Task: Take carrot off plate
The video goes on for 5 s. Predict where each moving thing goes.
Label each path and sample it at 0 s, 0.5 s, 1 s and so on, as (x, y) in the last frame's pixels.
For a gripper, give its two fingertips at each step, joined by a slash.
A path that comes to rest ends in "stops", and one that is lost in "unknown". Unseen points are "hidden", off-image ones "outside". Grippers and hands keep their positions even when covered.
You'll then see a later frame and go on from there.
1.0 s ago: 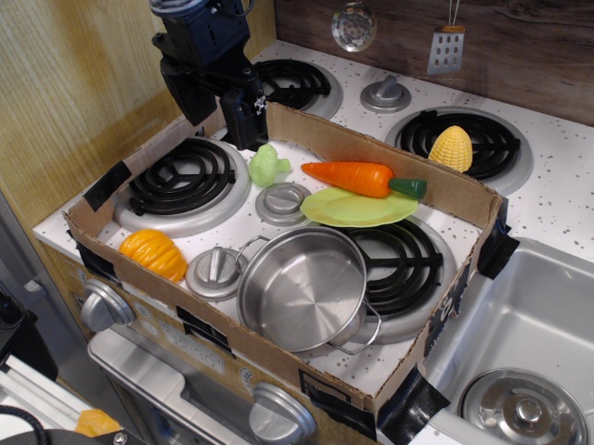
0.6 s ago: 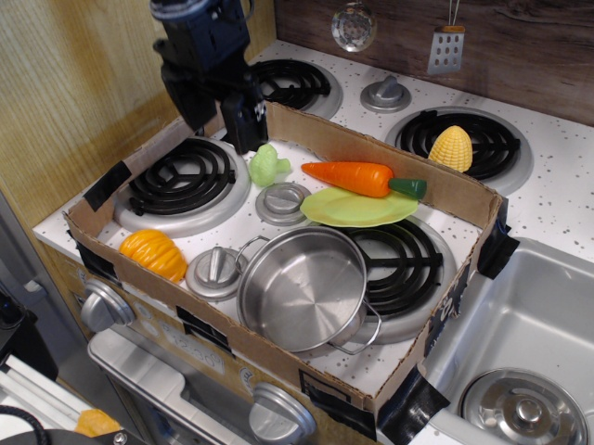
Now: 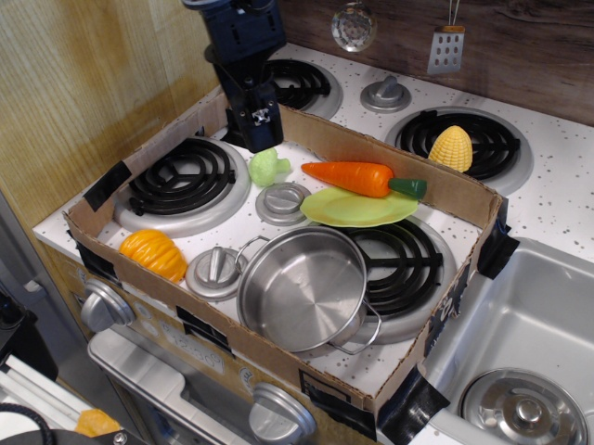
orange toy carrot: (363, 180) (363, 180) (363, 180) (363, 180) (363, 180) (363, 180) (341, 180) (330, 180) (331, 185) (328, 176) (298, 155)
black robot gripper: (265, 148)/(244, 123) (295, 170)/(293, 134) (331, 180)/(344, 141) (339, 186)/(360, 147) (346, 193)/(376, 153) (340, 200)/(374, 161) (328, 206)/(359, 167) (324, 208)/(351, 171) (336, 209)/(349, 181) (337, 201)/(344, 173) (312, 183)/(318, 155)

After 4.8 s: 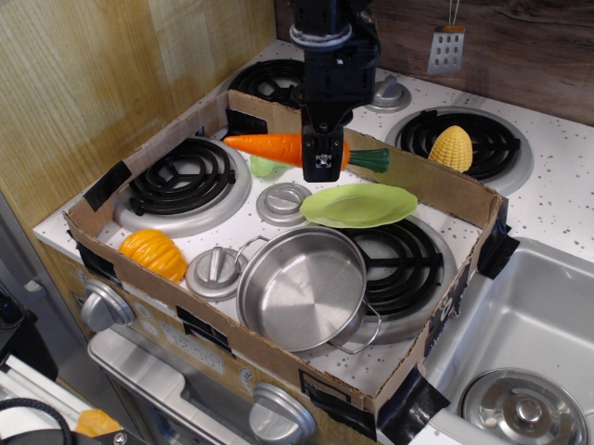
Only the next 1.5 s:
orange toy carrot: (309, 152) (279, 158) (234, 159) (189, 161)
black robot gripper: (321, 180)/(328, 152) (294, 186)/(299, 158) (248, 186)/(255, 159) (203, 186)/(211, 160)

